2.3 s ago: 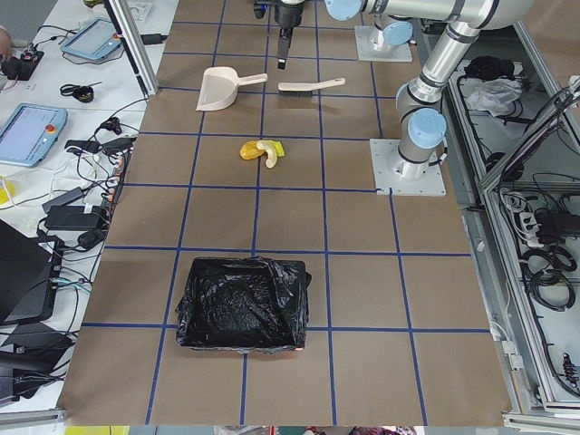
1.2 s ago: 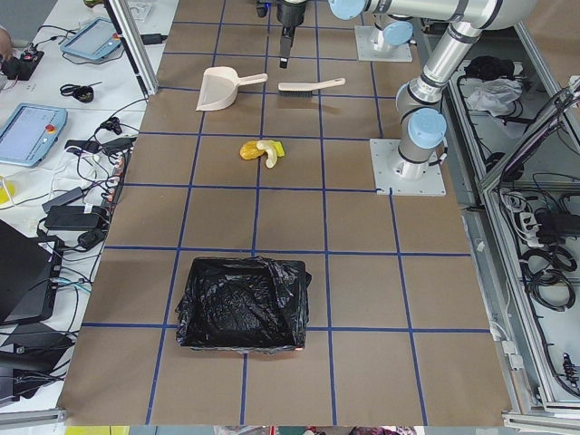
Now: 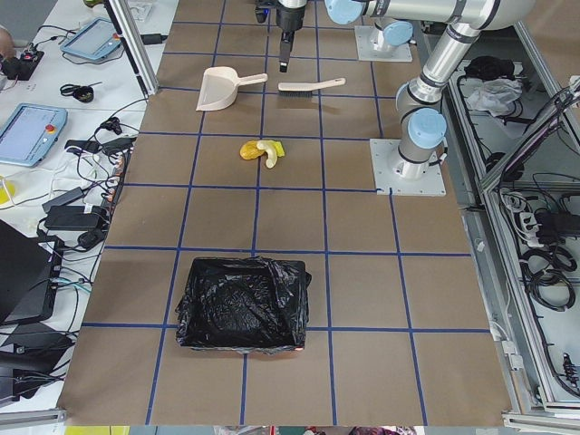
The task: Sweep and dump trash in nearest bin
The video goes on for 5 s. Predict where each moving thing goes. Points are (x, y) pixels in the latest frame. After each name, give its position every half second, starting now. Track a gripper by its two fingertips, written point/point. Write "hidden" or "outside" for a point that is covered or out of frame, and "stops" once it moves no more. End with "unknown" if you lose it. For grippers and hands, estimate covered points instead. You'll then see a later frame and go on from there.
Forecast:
robot's left gripper: (283, 72)/(286, 56) (283, 72)/(286, 56) (283, 73)/(286, 57) (282, 73)/(285, 57) (272, 78)/(276, 62) (258, 84)/(262, 68) (243, 89)/(247, 71) (234, 88)/(236, 72) (226, 84)/(227, 69) (237, 83)/(239, 68) (250, 87)/(253, 73)
robot's right gripper: outside outside outside outside (291, 0)/outside (315, 59)/(311, 46) (327, 85)/(324, 71) (331, 89)/(329, 78) (332, 90)/(331, 82) stops

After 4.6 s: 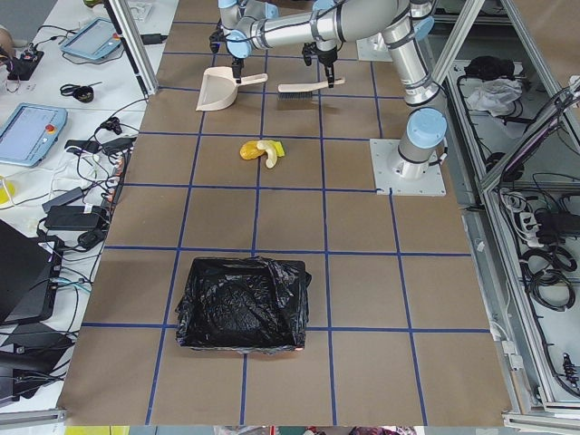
beige dustpan: (224, 88) (224, 88) (224, 88) (224, 87) (223, 87) (218, 92) (213, 97) (216, 109) (232, 134) (248, 159) (259, 182)
beige hand brush with black bristles: (308, 88) (310, 83) (311, 78) (312, 74) (312, 73) (311, 74) (309, 75) (307, 78) (305, 86) (303, 93) (303, 108)
robot's left gripper: (238, 83)/(240, 68) (251, 87)/(253, 74) (253, 88)/(255, 77) (255, 85)/(256, 77) (256, 84)/(257, 79) (252, 84)/(254, 79) (241, 98)/(246, 93) (237, 111)/(245, 108) (239, 143)/(248, 141) (244, 180)/(254, 179) (255, 208)/(265, 207)
robot's right gripper: (332, 88)/(331, 84) (333, 85)/(333, 81) (334, 82)/(336, 78) (334, 82)/(336, 78) (333, 82)/(336, 78) (332, 82)/(335, 78) (332, 82)/(335, 78) (328, 88)/(331, 85) (326, 98)/(330, 94) (320, 114)/(324, 111) (319, 121)/(323, 117)

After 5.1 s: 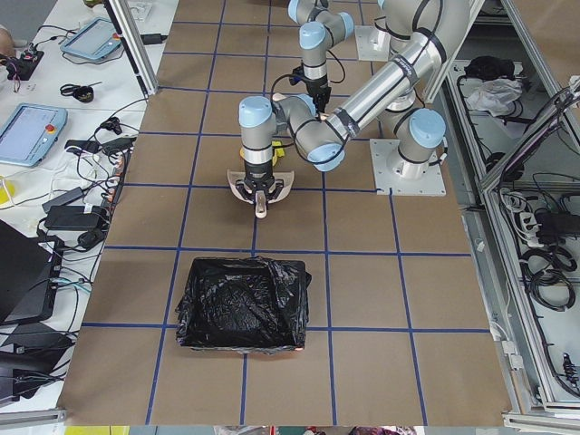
beige hand brush with black bristles: (303, 111) (299, 122) (296, 133) (292, 144) (289, 142) (286, 140) (281, 137) (271, 130) (262, 130) (261, 146) (266, 153)
orange-yellow toy potato: (251, 150) (251, 150) (251, 150) (251, 150) (249, 150) (247, 151) (246, 152) (246, 152) (245, 155) (244, 163) (248, 165)
pale curved bread piece: (269, 153) hidden hidden hidden hidden hidden hidden hidden (257, 174) stops
yellow-green sponge: (277, 149) (278, 151) (278, 153) (278, 155) (280, 161) (281, 167) (282, 171) (281, 172) (279, 174) stops
robot's right gripper: (319, 122)/(323, 118) (319, 131)/(322, 127) (318, 144)/(322, 140) (319, 149)/(321, 145) (317, 154)/(316, 150) (315, 146)/(313, 142) (312, 129)/(313, 125) (297, 127)/(300, 123) (281, 144)/(284, 140) (289, 146)/(288, 142) (296, 149)/(293, 146)

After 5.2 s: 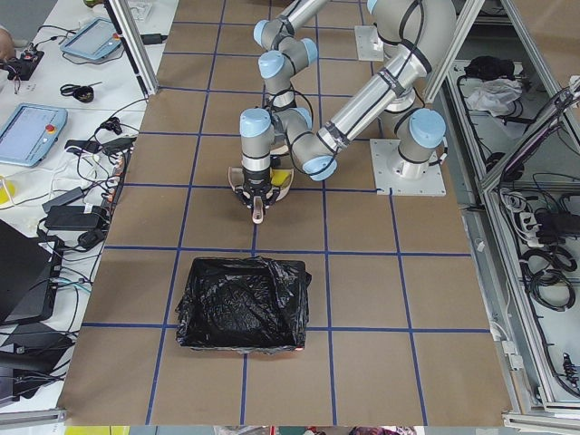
beige dustpan: (260, 186) (260, 186) (260, 186) (260, 186) (260, 186) (260, 186) (259, 186) (258, 185) (256, 185) (249, 181) (241, 179)
beige hand brush with black bristles: (270, 154) (285, 134) (282, 139) (277, 146) (274, 155) (272, 167) (277, 150) (285, 124) (292, 99) (297, 92) (302, 86)
orange-yellow toy potato: (252, 165) (253, 164) (252, 163) (251, 163) (250, 167) (247, 178) (246, 180) (245, 180) (245, 179) (236, 177) (228, 176)
yellow-green sponge: (279, 176) (279, 175) (279, 175) (279, 175) (280, 176) (281, 180) (280, 180) (279, 180) (278, 179) (272, 174) (266, 171)
robot's left gripper: (254, 213)/(263, 213) (253, 213)/(263, 213) (253, 213)/(263, 213) (253, 213)/(263, 213) (254, 213)/(263, 213) (253, 213)/(263, 213) (254, 213)/(263, 214) (253, 213)/(263, 213) (249, 211)/(259, 211) (243, 209)/(253, 209) (237, 214)/(248, 213)
robot's right gripper: (300, 147)/(297, 144) (308, 132)/(307, 128) (307, 112)/(307, 108) (300, 127)/(301, 123) (299, 164)/(301, 160) (303, 169)/(302, 165) (303, 161)/(301, 157) (307, 132)/(306, 127) (319, 100)/(318, 96) (324, 92)/(324, 88) (326, 88)/(326, 84)

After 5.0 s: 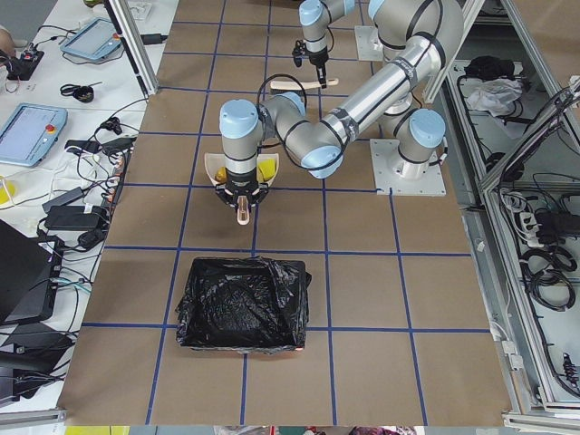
beige dustpan: (242, 177) (230, 211) (219, 245) (214, 277) (217, 308) (219, 331) (218, 334) (212, 327) (196, 305) (158, 257) (122, 210)
orange-yellow toy potato: (228, 174) (216, 208) (204, 243) (200, 274) (205, 303) (208, 323) hidden hidden hidden hidden (227, 280)
yellow-green sponge: (266, 169) (258, 200) (250, 231) (249, 263) (254, 294) (257, 315) hidden hidden hidden hidden (244, 299)
robot's left gripper: (237, 213)/(249, 212) (226, 237)/(238, 236) (217, 285)/(230, 284) (213, 332)/(228, 330) (211, 369)/(226, 369) (215, 389)/(231, 389) (220, 374)/(236, 373) (216, 362)/(233, 361) (196, 338)/(214, 338) (164, 282)/(181, 284) (150, 233)/(165, 233)
robot's right gripper: (326, 88)/(326, 84) (330, 88)/(330, 84) (328, 88)/(328, 82) (317, 81)/(317, 69) (305, 57)/(305, 43) (291, 22)/(292, 9) outside outside outside outside outside

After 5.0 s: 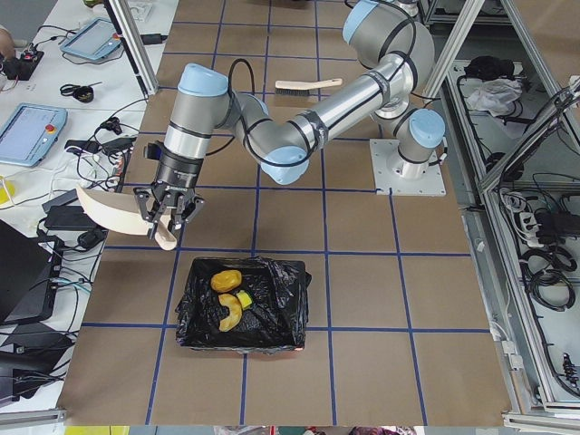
beige dustpan: (122, 213) (120, 176) (135, 147) (160, 123) (184, 100) (202, 88) (207, 87) (212, 86) (216, 85) stops
robot's left gripper: (150, 236)/(165, 236) (152, 188)/(164, 187) (183, 153)/(191, 149) (207, 127)/(213, 122) (222, 102)/(226, 97) (236, 88)/(239, 83) (242, 83)/(244, 77) (246, 82)/(247, 76) (247, 81)/(248, 76) stops

